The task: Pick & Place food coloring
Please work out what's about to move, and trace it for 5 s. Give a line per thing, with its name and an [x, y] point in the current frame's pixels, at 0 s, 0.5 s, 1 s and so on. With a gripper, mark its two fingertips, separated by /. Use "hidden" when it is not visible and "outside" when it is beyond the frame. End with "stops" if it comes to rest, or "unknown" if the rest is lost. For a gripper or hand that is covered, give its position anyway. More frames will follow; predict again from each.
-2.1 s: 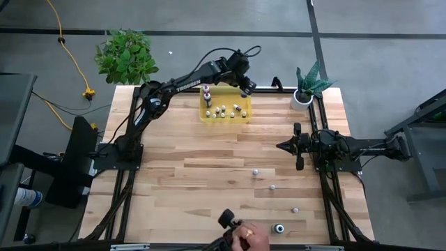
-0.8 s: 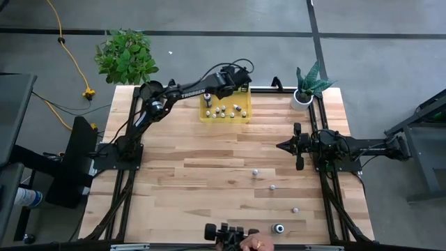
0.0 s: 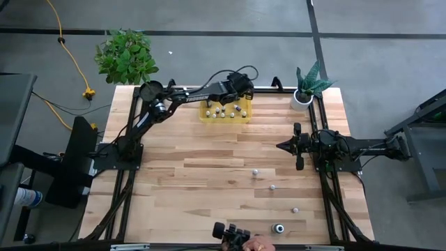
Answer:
robot's left gripper: [235, 86]/[239, 87] [237, 89]/[243, 91] [236, 85]/[244, 88] [234, 74]/[242, 79] [229, 87]/[236, 93] [234, 144]/[232, 154] [246, 170]/[241, 179] [252, 162]/[250, 171] [256, 166]/[253, 175] [258, 168]/[254, 177] [259, 164]/[256, 173]

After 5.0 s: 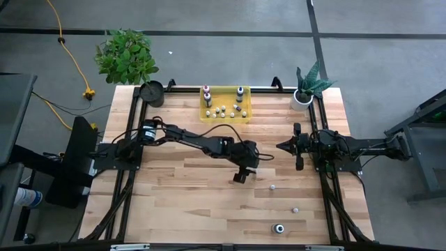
small white-capped food coloring bottle: [255, 173] [255, 173] [255, 173] [255, 173] [256, 173] [255, 170] [252, 156] [250, 148] hidden hidden hidden
robot's left gripper: [259, 164]/[256, 173] [259, 165]/[256, 173] [259, 166]/[256, 174] [259, 168]/[257, 175] [258, 170]/[257, 173] [258, 169]/[258, 171] [257, 158]/[257, 159] [247, 135]/[247, 137] [229, 109]/[230, 110] [232, 102]/[233, 103] [232, 105]/[233, 106]

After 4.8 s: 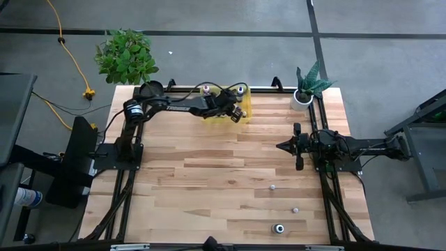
robot's left gripper: [232, 104]/[233, 105] [230, 103]/[232, 104] [229, 102]/[233, 104] [233, 99]/[236, 102] [257, 123]/[257, 127] [258, 169]/[255, 173] [272, 182]/[269, 186] [277, 181]/[275, 185] [278, 181]/[274, 190] stops

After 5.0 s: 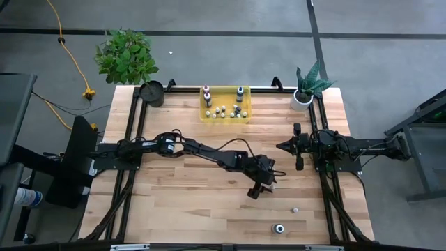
small white-capped food coloring bottle: [272, 188] [272, 188] [272, 188] [273, 187] [275, 186] [258, 167] hidden hidden hidden hidden hidden
robot's left gripper: [277, 184]/[273, 192] [277, 185]/[273, 193] [277, 184]/[274, 192] [276, 186]/[275, 189] [283, 185]/[282, 187] [264, 172]/[264, 174] [234, 129]/[234, 130] [222, 106]/[223, 107] [226, 97]/[227, 98] [233, 102]/[234, 103] [231, 102]/[232, 103]

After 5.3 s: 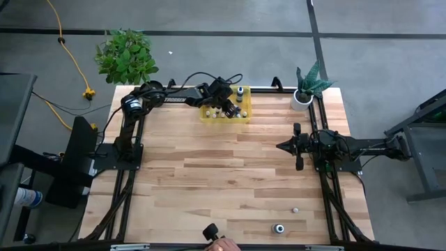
robot's left gripper: [232, 102]/[232, 103] [231, 102]/[234, 105] [241, 100]/[243, 104] [237, 125]/[237, 125] [207, 127]/[207, 127] [180, 120]/[180, 120] [176, 125]/[176, 125] [175, 131]/[175, 131] [177, 146]/[177, 146] stops

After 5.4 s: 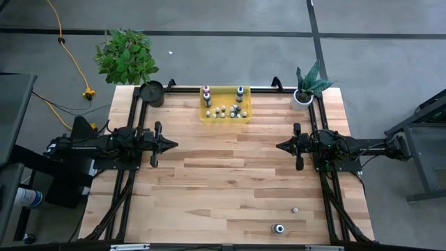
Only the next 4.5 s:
robot's right gripper: [276, 146]/[276, 146] [276, 146]/[276, 146] [281, 144]/[281, 144] [288, 150]/[288, 150] [295, 179]/[295, 179] [299, 194]/[299, 189] [303, 207]/[306, 199] [300, 213]/[301, 204] [297, 212]/[298, 204] [295, 215]/[296, 207]

